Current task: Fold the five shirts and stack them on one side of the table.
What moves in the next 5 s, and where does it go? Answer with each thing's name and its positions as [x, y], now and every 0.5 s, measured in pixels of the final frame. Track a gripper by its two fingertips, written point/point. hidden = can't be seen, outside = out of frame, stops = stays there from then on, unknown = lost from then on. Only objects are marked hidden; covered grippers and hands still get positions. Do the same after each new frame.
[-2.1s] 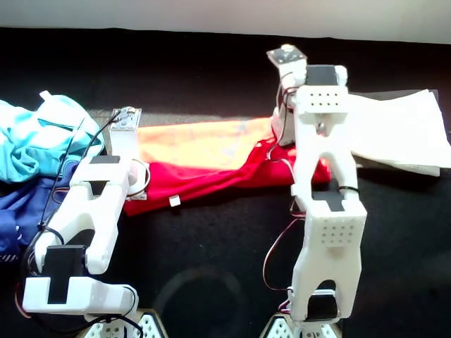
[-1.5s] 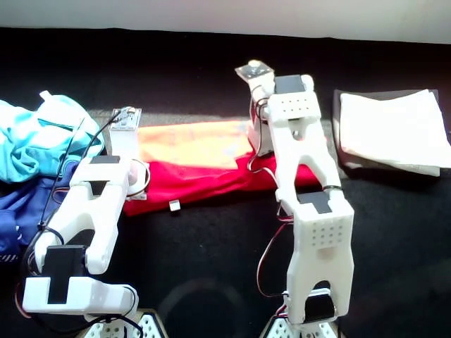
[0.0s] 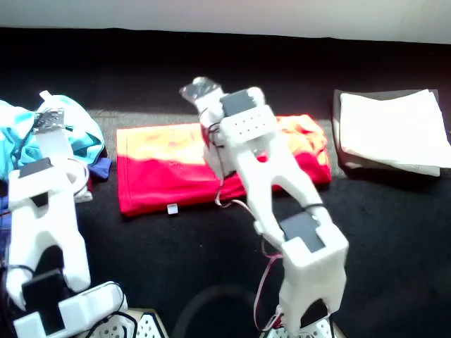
red shirt: [222, 164] [222, 164] [222, 164] [222, 164] [222, 164] [222, 163] [208, 159] [226, 155] [244, 154] [251, 154] [259, 154]
left gripper: [80, 190]/[66, 189] [106, 188]/[87, 181] [130, 187]/[105, 178] [144, 188]/[113, 187] [141, 195]/[119, 188] [142, 191]/[132, 187] [121, 176]/[116, 173] [176, 163]/[171, 160] [228, 154]/[223, 151] [245, 148]/[241, 145] [263, 142]/[258, 140]
right gripper: [223, 174]/[236, 168] [283, 196]/[296, 195] [332, 219]/[345, 221] [332, 241]/[345, 244] [329, 250]/[341, 253] [327, 254]/[339, 257] stops

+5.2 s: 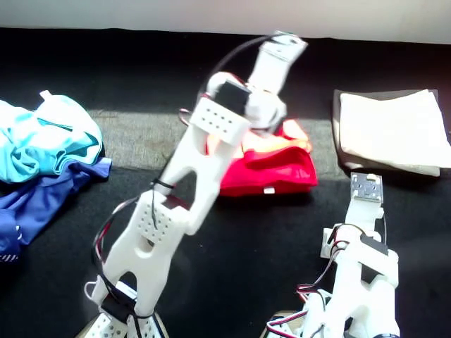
left gripper: [270, 140]/[265, 137] [275, 146]/[270, 143] [279, 144]/[274, 141] [286, 130]/[281, 127] [299, 149]/[291, 144] [300, 151]/[287, 144] [266, 162]/[252, 154] [246, 189]/[235, 181] [200, 197]/[190, 191] [155, 206]/[146, 201] [118, 213]/[111, 209]
right gripper: [326, 254]/[339, 258] [326, 254]/[339, 258] [326, 254]/[339, 258] [326, 254]/[339, 258] [326, 254]/[339, 258] [326, 254]/[339, 258] [329, 246]/[342, 250] [326, 213]/[340, 216] [320, 211]/[335, 213] [315, 209]/[331, 210] [309, 200]/[328, 201]

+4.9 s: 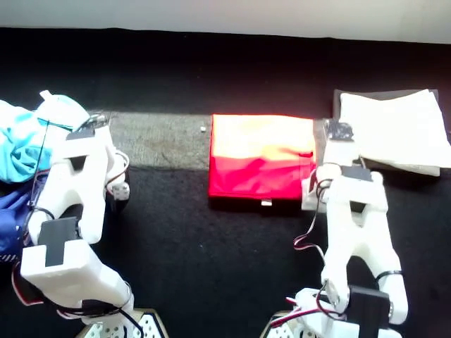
red shirt: [262, 158] [262, 158] [262, 158] [263, 158] [263, 158] [276, 147] [312, 129] [367, 118] [379, 125] [391, 132] [391, 132]
right gripper: [310, 207]/[327, 207] [306, 174]/[333, 176] [291, 147]/[326, 150] [292, 149]/[314, 151] [293, 151]/[301, 151] [304, 133]/[310, 133] [332, 118]/[338, 119] [382, 116]/[388, 118] [406, 122]/[412, 125] [430, 128]/[435, 132] [430, 121]/[444, 130]

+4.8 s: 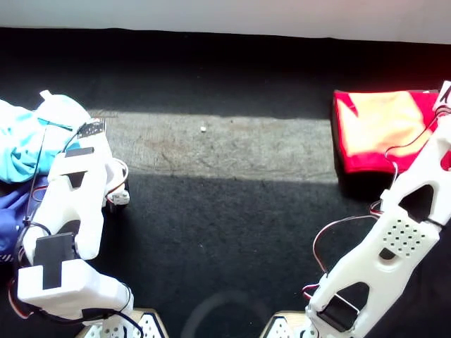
turquoise shirt: [44, 139] [44, 139] [44, 139] [44, 139] [44, 139] [44, 139] [44, 139] [45, 139] [69, 136] [162, 141] [194, 148]
left gripper: [117, 212]/[111, 210] [117, 212]/[111, 210] [117, 212]/[111, 210] [107, 181]/[93, 183] [97, 150]/[75, 157] [87, 125]/[61, 134] [79, 123]/[62, 130] [72, 122]/[62, 126] [108, 105]/[103, 107] [212, 114]/[206, 113] [204, 127]/[198, 126]
right gripper: [437, 125]/[449, 133] [421, 115]/[438, 125] [421, 131]/[437, 139] [378, 179]/[393, 183] [335, 226]/[349, 227] [301, 264]/[314, 262] [301, 264]/[314, 262] [301, 263]/[314, 262] [302, 263]/[314, 262] [302, 263]/[314, 262] [302, 258]/[316, 257]

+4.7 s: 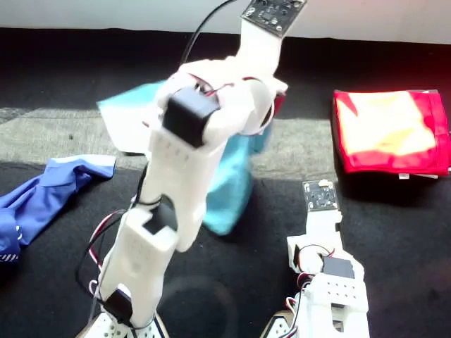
turquoise shirt: [199, 143] [192, 151] [185, 162] [178, 173] [171, 184] [171, 184] [171, 185] [171, 185] [171, 185] [139, 182] [126, 182]
left gripper: [254, 118]/[248, 115] [170, 133]/[164, 133] [126, 158]/[118, 157] [109, 188]/[96, 187] [92, 218]/[75, 217] [101, 230]/[75, 224] [102, 235]/[82, 223] [105, 230]/[89, 222] [102, 230]/[97, 226] [53, 203]/[48, 200] [35, 193]/[30, 192]
right gripper: [302, 263]/[314, 262] [303, 255]/[317, 253] [293, 240]/[308, 237] [276, 221]/[292, 217] [259, 202]/[276, 196] [259, 199]/[276, 193] [259, 188]/[276, 182] [259, 187]/[275, 182] [256, 184]/[272, 178] [214, 161]/[232, 152] [182, 168]/[195, 160]

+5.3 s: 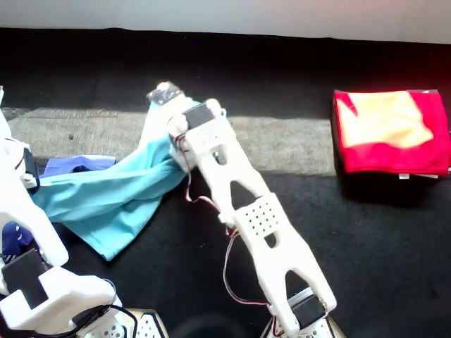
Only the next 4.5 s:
turquoise shirt: [128, 181] [140, 158] [177, 143] [200, 146] [202, 175] [203, 187] [205, 189] [206, 189] [206, 189] [206, 183]
left gripper: [35, 193]/[30, 192] [67, 156]/[62, 156] [88, 134]/[83, 135] [104, 143]/[98, 143] [112, 197]/[107, 196] [113, 225]/[107, 223] stops
right gripper: [183, 162]/[189, 158] [240, 113]/[246, 111] [295, 124]/[301, 123] [318, 152]/[325, 151] [293, 207]/[303, 204] [292, 249]/[306, 244] [289, 241]/[305, 235] [302, 234]/[318, 229] [305, 233]/[311, 231] [312, 215]/[318, 213]

